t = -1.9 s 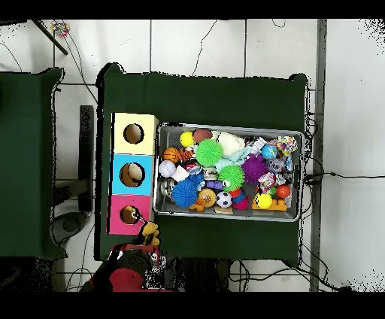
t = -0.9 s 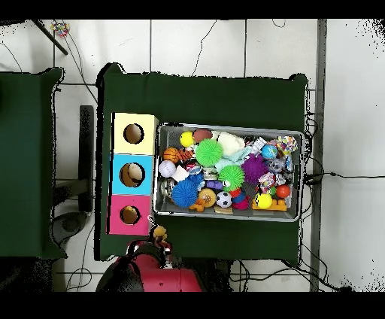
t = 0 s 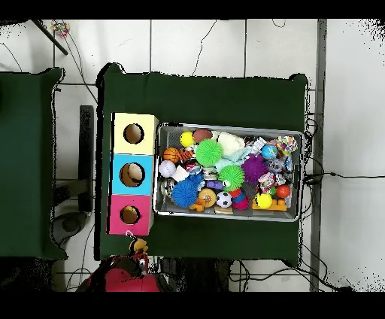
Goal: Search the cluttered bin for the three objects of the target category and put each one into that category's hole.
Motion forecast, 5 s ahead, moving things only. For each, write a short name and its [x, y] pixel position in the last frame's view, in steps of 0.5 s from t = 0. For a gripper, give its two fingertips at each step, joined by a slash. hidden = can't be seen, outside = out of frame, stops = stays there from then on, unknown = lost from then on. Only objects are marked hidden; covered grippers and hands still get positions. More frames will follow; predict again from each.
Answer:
small tan plush toy with white loop: [140, 247] [137, 245] [132, 244] [128, 242] [127, 242] [129, 241] [129, 240] [129, 240] [128, 239] [127, 236] [123, 222]
robot gripper: [132, 250]/[143, 252] [130, 248]/[141, 250] [125, 247]/[135, 248] [120, 246]/[131, 247] [120, 244]/[131, 246] [121, 243]/[132, 245] [122, 243]/[132, 244] [121, 242]/[132, 244] [120, 241]/[131, 242] [119, 238]/[130, 240] [116, 224]/[127, 226]

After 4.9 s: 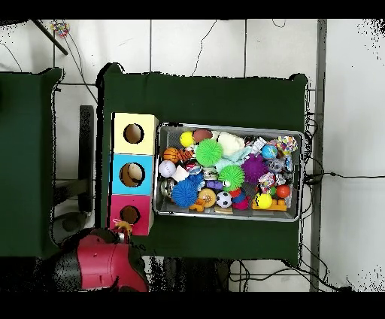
small tan plush toy with white loop: [124, 228] [119, 199] [126, 198] [134, 206] [138, 211] [132, 215] [125, 219] [122, 222] [124, 223] [131, 221] [135, 218]
robot gripper: [117, 230]/[128, 232] [112, 202]/[123, 205] [119, 201]/[130, 204] [126, 208]/[137, 211] [131, 213]/[141, 217] [125, 217]/[136, 220] [119, 222]/[130, 224] [116, 225]/[127, 227] [117, 227]/[128, 228] [124, 225]/[135, 227] [127, 222]/[138, 224]

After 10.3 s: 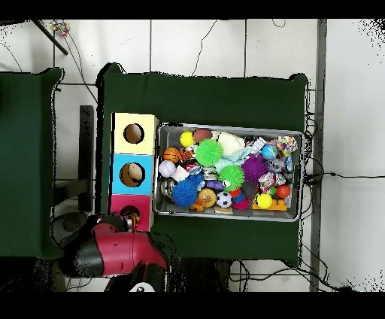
robot gripper: [125, 216]/[135, 218] [123, 216]/[137, 219] [121, 215]/[139, 219] [120, 215]/[140, 219] [120, 215]/[140, 219] [120, 215]/[140, 219] [118, 217]/[138, 221] [113, 221]/[133, 224] [113, 221]/[133, 224] [118, 217]/[138, 220] [121, 215]/[141, 218]

